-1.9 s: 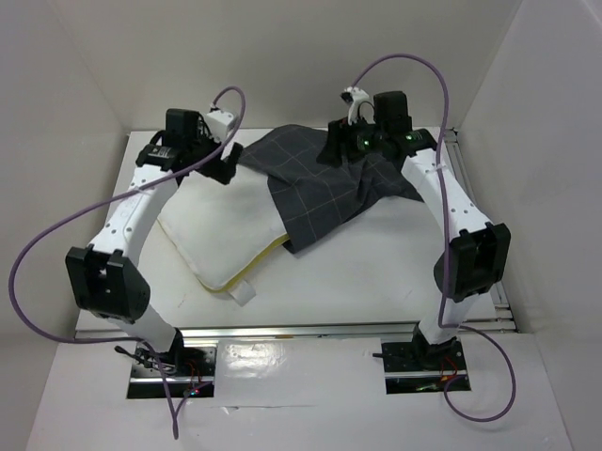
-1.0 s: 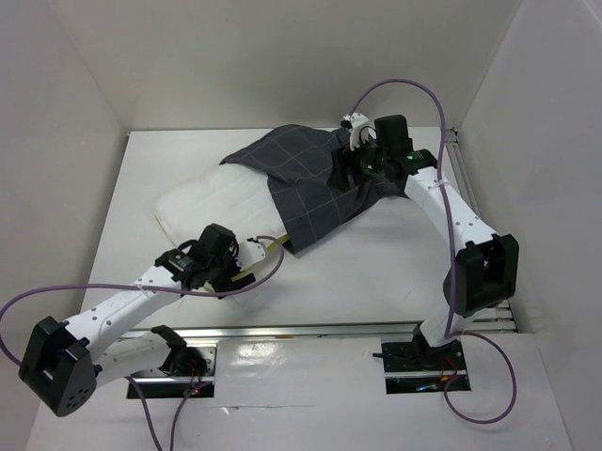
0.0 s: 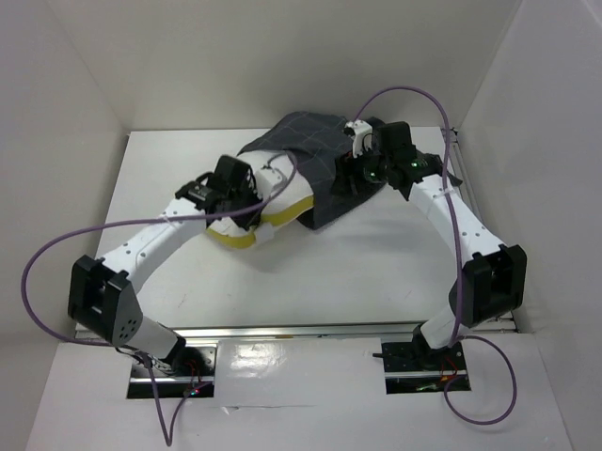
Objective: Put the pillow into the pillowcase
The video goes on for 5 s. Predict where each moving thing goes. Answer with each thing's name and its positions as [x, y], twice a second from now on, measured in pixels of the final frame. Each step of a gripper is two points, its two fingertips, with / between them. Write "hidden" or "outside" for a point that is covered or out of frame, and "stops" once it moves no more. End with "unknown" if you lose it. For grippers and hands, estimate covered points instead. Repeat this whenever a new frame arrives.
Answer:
white pillow with yellow band: [289, 179] [290, 171] [290, 170] [290, 170] [290, 169] [292, 167] [297, 159] [310, 164] [316, 191] stops
dark grey checked pillowcase: [344, 162] [352, 155] [352, 154] [352, 153] [353, 151] [356, 147] [365, 142] [382, 180] [384, 224] stops
robot's left gripper: [257, 219]/[257, 219] [264, 188]/[265, 188] [262, 185]/[262, 185] [259, 181]/[259, 181] [258, 180]/[258, 180] [257, 186]/[257, 186] [262, 184]/[262, 184] [247, 155]/[247, 155] [256, 190]/[256, 190] [254, 199]/[254, 199] [255, 203]/[255, 203]
robot's right gripper: [329, 191]/[346, 181] [323, 184]/[341, 175] [317, 180]/[336, 172] [294, 186]/[316, 174] [312, 177]/[324, 171] [318, 157]/[318, 157] [282, 147]/[282, 147] [272, 166]/[272, 166] [259, 181]/[259, 180] [289, 143]/[308, 135] [306, 151]/[326, 145]

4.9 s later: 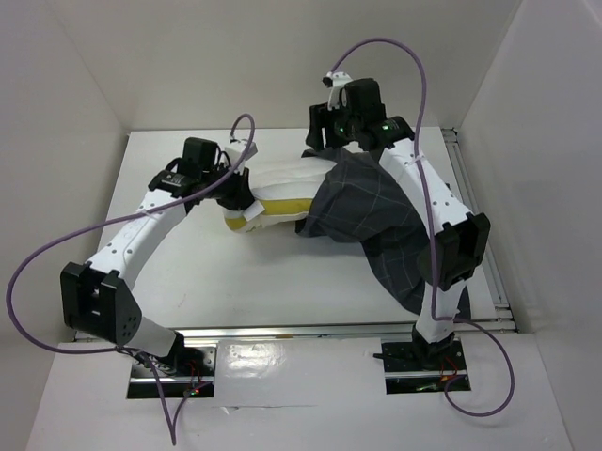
white pillow with yellow band: [316, 195] [315, 197] [316, 197] [298, 186] [289, 181] [298, 196] stops
dark grey checked pillowcase: [387, 221] [387, 223] [386, 221] [368, 188] [356, 170] [348, 175] stops
robot's left gripper: [254, 202]/[254, 202] [253, 203]/[253, 204] [255, 203]/[256, 204] [259, 198]/[260, 199] [267, 185]/[268, 186] [256, 210]/[270, 220] [215, 178]/[242, 183] [190, 182]/[217, 177] [201, 192]/[225, 187] [202, 193]/[223, 187] [187, 195]/[208, 189]
robot's right gripper: [305, 142]/[325, 136] [325, 175]/[338, 170] [307, 156]/[307, 156] [263, 162]/[263, 162] [253, 161]/[253, 161] [283, 148]/[301, 143] [274, 155]/[287, 148] [269, 176]/[277, 170] stops

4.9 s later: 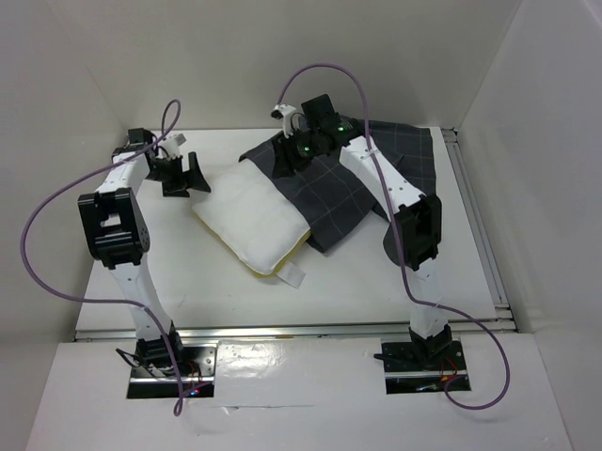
white pillow with yellow band: [297, 195] [301, 196] [302, 196] [304, 194] [313, 186] [317, 183] [320, 182] [318, 179] [301, 165] [298, 163] [312, 169]
dark grey checked pillowcase: [348, 175] [353, 175] [354, 175] [356, 174] [362, 171] [366, 168] [369, 166] [368, 165] [359, 158] [357, 167] [359, 154]
robot's left gripper: [188, 195]/[209, 189] [204, 208]/[213, 196] [213, 205]/[215, 197] [218, 184]/[218, 184] [234, 168]/[235, 169] [244, 165]/[245, 166] [246, 162]/[247, 163] [246, 159]/[247, 160] [240, 140]/[241, 141] [250, 134]/[251, 134] [272, 148]/[273, 148]
robot's right gripper: [272, 177]/[280, 170] [271, 179]/[279, 173] [270, 182]/[278, 176] [268, 172]/[279, 164] [277, 114]/[295, 106] [287, 110]/[305, 99] [293, 128]/[300, 123] [283, 116]/[283, 116] [254, 126]/[254, 126] [250, 123]/[250, 123] [245, 125]/[245, 125]

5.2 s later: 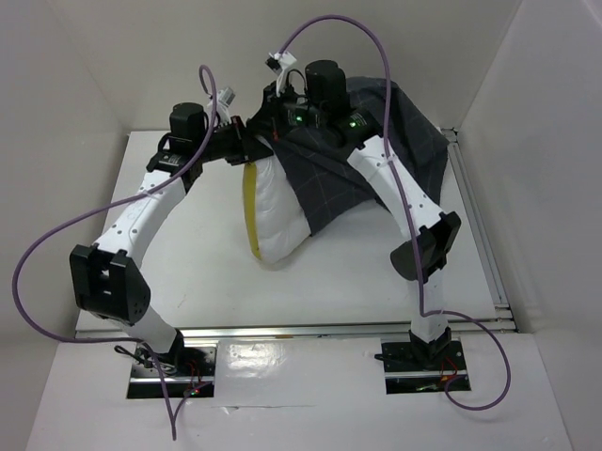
white pillow with yellow band: [318, 171] [310, 177] [298, 190] [295, 193] [295, 193] [295, 193] [297, 192] [297, 182] [296, 168] stops
dark grey checked pillowcase: [359, 148] [338, 147] [325, 163] [323, 166] [323, 166] [323, 166] [323, 165] [327, 160] [332, 154] stops
robot's left gripper: [272, 151]/[273, 151] [245, 160]/[246, 159] [193, 166]/[212, 157] [246, 190]/[263, 212] [262, 238]/[262, 273] [279, 242]/[272, 275] [283, 251]/[281, 261] [283, 216]/[283, 216] [277, 171]/[277, 171] stops
robot's right gripper: [244, 125]/[244, 125] [224, 159]/[238, 144] [245, 135]/[266, 117] [306, 165]/[328, 154] [335, 172]/[357, 164] [339, 178]/[360, 171] [342, 178]/[364, 170] [343, 192]/[364, 184] [326, 185]/[345, 177] [311, 197]/[331, 188] [325, 191]/[342, 185]

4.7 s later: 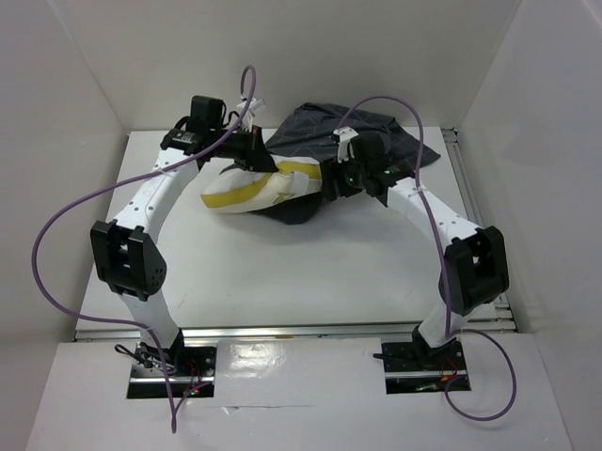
white pillow with yellow band: [296, 167] [296, 167] [297, 163] [300, 160] [304, 161] [308, 162] [307, 165] [303, 169] [308, 195] stops
dark grey checked pillowcase: [332, 154] [332, 153] [340, 144] [345, 147] [346, 153] [346, 158] [345, 163] [344, 166] [336, 183] stops
robot's left gripper: [278, 167]/[278, 167] [276, 167]/[276, 167] [273, 168]/[273, 168] [282, 140]/[282, 140] [296, 160]/[296, 160] [317, 156]/[317, 156] [300, 164]/[315, 168] [227, 167]/[255, 178] [202, 186]/[230, 191] [202, 202]/[227, 200] [208, 196]/[229, 196]
robot's right gripper: [322, 192]/[343, 184] [331, 191]/[331, 191] [301, 161]/[301, 161] [273, 165]/[273, 165] [267, 165]/[267, 165] [261, 168]/[261, 168] [291, 167]/[291, 167] [304, 173]/[304, 173] [294, 172]/[307, 158] [281, 165]/[292, 150] [265, 186]/[271, 171]

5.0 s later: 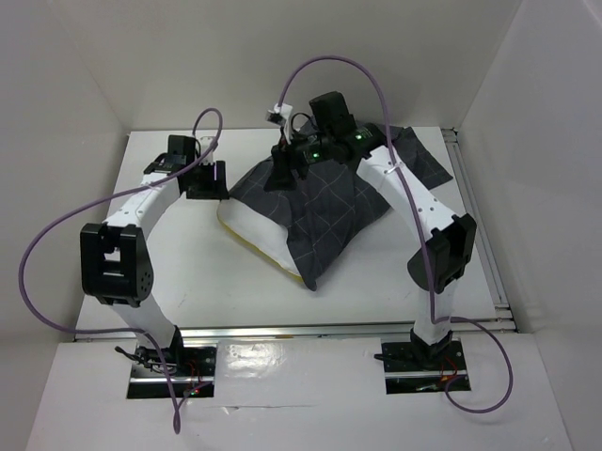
robot's left gripper: [208, 196]/[229, 196] [199, 195]/[221, 194] [193, 198]/[216, 198] [188, 206]/[212, 206] [215, 240]/[235, 235] [222, 224]/[237, 210] [231, 223]/[236, 218] [243, 198]/[243, 196] [263, 182]/[263, 180] [264, 182]/[264, 180] [270, 185]/[270, 183]
robot's right gripper: [263, 188]/[270, 172] [253, 205]/[265, 185] [247, 207]/[260, 188] [245, 197]/[246, 195] [236, 181]/[236, 181] [235, 179]/[235, 179] [236, 183]/[236, 183] [223, 181]/[223, 181] [209, 177]/[209, 177] [203, 182]/[203, 182] [203, 191]/[203, 191]

